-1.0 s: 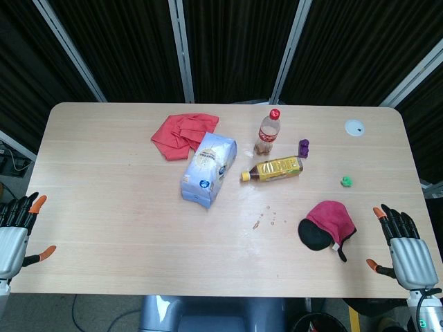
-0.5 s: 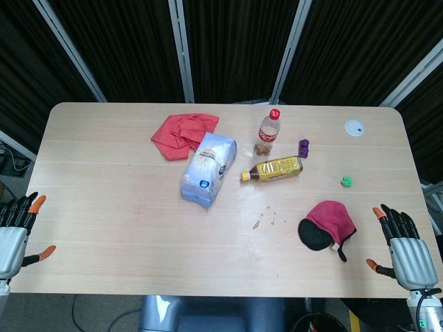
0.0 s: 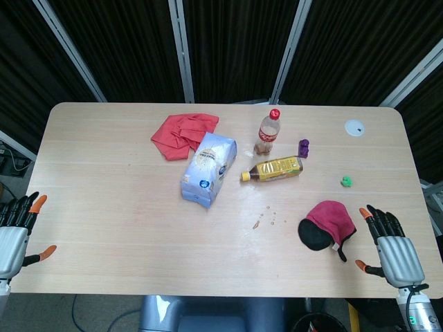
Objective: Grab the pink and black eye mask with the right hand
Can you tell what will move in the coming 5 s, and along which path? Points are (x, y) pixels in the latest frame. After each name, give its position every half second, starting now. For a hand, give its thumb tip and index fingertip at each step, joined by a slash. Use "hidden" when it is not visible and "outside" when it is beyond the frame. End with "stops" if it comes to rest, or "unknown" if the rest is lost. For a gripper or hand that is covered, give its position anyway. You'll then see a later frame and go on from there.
pink and black eye mask: (327, 226) (327, 226) (327, 226) (327, 226) (327, 226) (325, 225) (301, 227) (268, 234) (262, 224) (293, 211) (296, 216)
right robot hand: (356, 261)/(361, 209) (332, 259)/(330, 209) (314, 253)/(314, 206) (311, 253)/(313, 210) (317, 241)/(322, 199) (318, 234)/(322, 213) (297, 234)/(300, 222) (262, 242)/(264, 230) (252, 230)/(254, 220) (282, 216)/(284, 205) (283, 221)/(285, 211)

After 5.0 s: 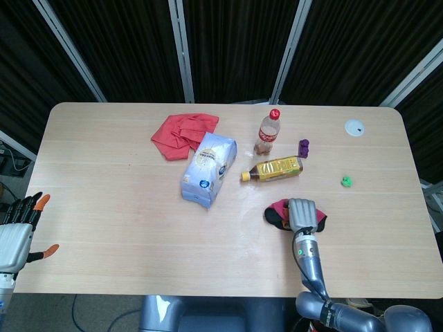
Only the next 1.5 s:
pink and black eye mask: (296, 216) (262, 223) (306, 210) (315, 205)
right robot hand: (283, 221)/(285, 211) (250, 229)/(251, 219) (294, 215)/(296, 205) (316, 213)/(319, 184)

